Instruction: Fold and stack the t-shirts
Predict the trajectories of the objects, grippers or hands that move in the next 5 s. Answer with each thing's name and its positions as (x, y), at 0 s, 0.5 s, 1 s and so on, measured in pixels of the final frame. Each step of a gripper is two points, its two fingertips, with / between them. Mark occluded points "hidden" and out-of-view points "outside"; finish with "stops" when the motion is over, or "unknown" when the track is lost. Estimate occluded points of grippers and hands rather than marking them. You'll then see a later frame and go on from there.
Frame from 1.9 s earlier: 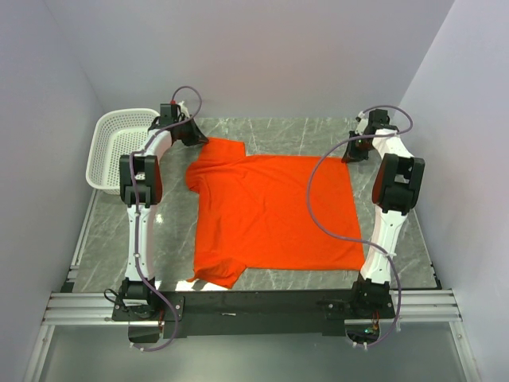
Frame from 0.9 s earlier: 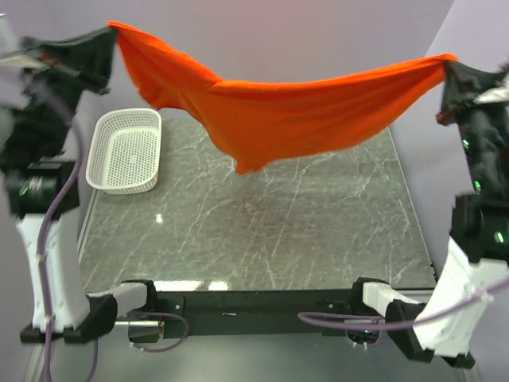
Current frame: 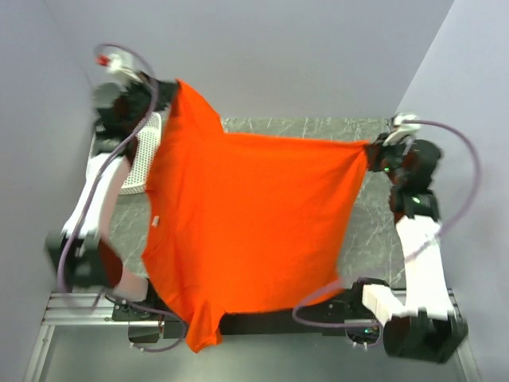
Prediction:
orange t-shirt: (246, 218) (256, 220) (265, 204) (265, 205) (265, 206) (265, 207) (265, 208) (265, 210) (265, 211) (265, 215) (266, 216)
robot's left gripper: (178, 83)/(178, 83) (214, 138)/(214, 138) (209, 124)/(209, 124) (208, 127)/(208, 127) (210, 136)/(210, 136) (207, 135)/(207, 135) (206, 142)/(206, 142) (205, 146)/(205, 146) (204, 150)/(204, 150) (204, 162)/(204, 162) (204, 167)/(204, 167)
robot's right gripper: (365, 145)/(365, 145) (344, 157)/(344, 157) (346, 145)/(346, 145) (346, 145)/(346, 145) (348, 147)/(348, 147) (349, 148)/(349, 148) (351, 149)/(351, 149) (350, 150)/(350, 150) (351, 151)/(351, 151) (353, 169)/(362, 171) (351, 178)/(365, 179)

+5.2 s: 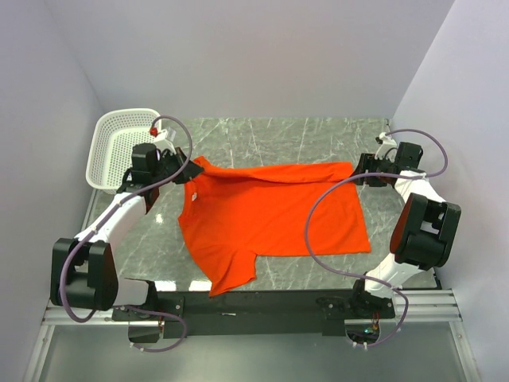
robot's left gripper: (203, 169)/(203, 169) (203, 182)/(203, 182) (191, 204)/(208, 198) (214, 190)/(228, 188) (220, 198)/(235, 199) (225, 201)/(236, 202) (232, 204)/(232, 204) (237, 213)/(244, 214) (241, 209)/(248, 212) (253, 210)/(261, 212) (215, 173)/(227, 171)

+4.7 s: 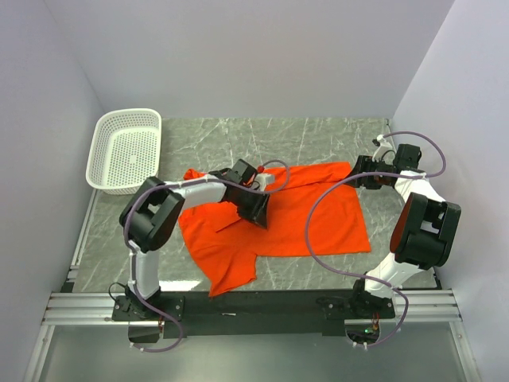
robot's left gripper: (259, 223)/(266, 226) (196, 171)/(207, 165) (190, 182)/(199, 176) (191, 178)/(192, 177) (189, 177)/(189, 177) (188, 176)/(189, 175) (188, 175)/(189, 175) (183, 173)/(184, 172) (183, 171)/(191, 164) (168, 186)/(183, 171) (185, 241)/(198, 226)
robot's right gripper: (343, 181)/(356, 182) (343, 181)/(355, 182) (342, 182)/(354, 183) (343, 176)/(354, 178) (343, 176)/(351, 179) (345, 174)/(351, 177) (344, 179)/(344, 179) (347, 179)/(347, 179) (345, 173)/(356, 177) (344, 212)/(353, 200) (303, 269)/(295, 247)

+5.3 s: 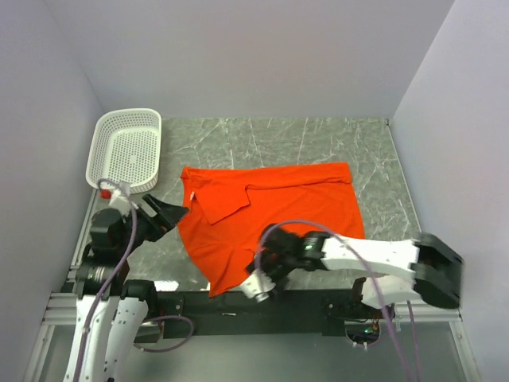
robot's left gripper: (173, 219)/(187, 208) (161, 226)/(175, 216) (164, 228)/(177, 218) (196, 259)/(202, 245) (209, 258)/(214, 244) (216, 251)/(218, 247) (216, 242)/(216, 242) (215, 242)/(215, 242) (216, 239)/(216, 239) (215, 239)/(215, 239) (213, 227)/(213, 227)
robot's right gripper: (266, 286)/(252, 271) (231, 288)/(223, 276) (225, 279)/(225, 279) (233, 251)/(233, 251) (229, 246)/(229, 246) (229, 242)/(229, 242) (255, 241)/(252, 224) (358, 248)/(358, 234) (360, 259)/(359, 248) (360, 250)/(360, 250) (357, 235)/(357, 235)

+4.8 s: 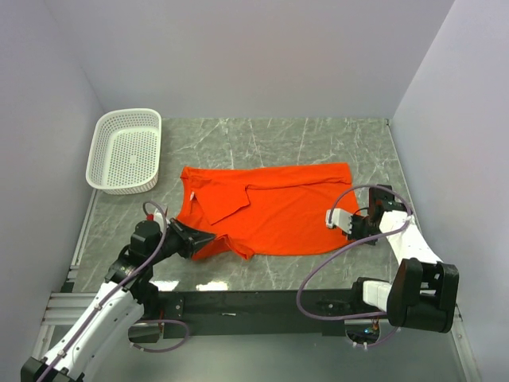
orange t-shirt: (267, 210) (269, 205) (268, 203) (267, 202) (267, 200) stops
robot's left gripper: (214, 235)/(214, 235) (209, 218)/(209, 218) (209, 205)/(209, 205) (214, 194)/(214, 194) (214, 188)/(214, 188) (218, 179)/(218, 179) (222, 175)/(222, 175) (224, 175)/(224, 175) (229, 170)/(229, 170) stops
robot's right gripper: (358, 240)/(358, 240) (356, 226)/(356, 226) (355, 217)/(355, 217) (354, 211)/(354, 211) (354, 205)/(354, 205) stops

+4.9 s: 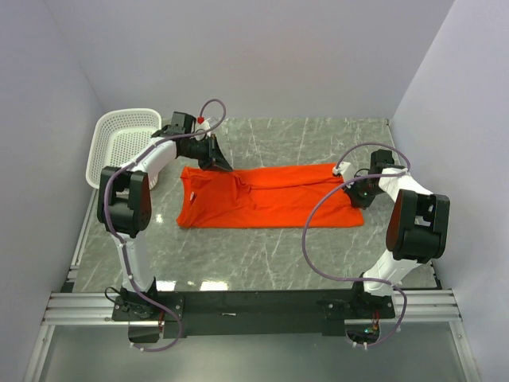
robot's left gripper: (232, 170)/(232, 170) (227, 169)/(227, 169) (215, 160)/(222, 157) (156, 152)/(180, 145) (170, 211)/(188, 199) (172, 212)/(190, 201) (175, 224)/(189, 208) (182, 238)/(192, 221) (184, 227)/(188, 221) (176, 224)/(180, 219) (172, 224)/(178, 218)
robot's right gripper: (353, 206)/(353, 206) (353, 206)/(353, 206) (348, 199)/(357, 189) (255, 201)/(259, 189) (244, 190)/(251, 184) (246, 189)/(247, 188) (252, 182)/(252, 182) (255, 186)/(265, 178) (271, 201)/(276, 186) (290, 239)/(289, 224) (298, 239)/(297, 223)

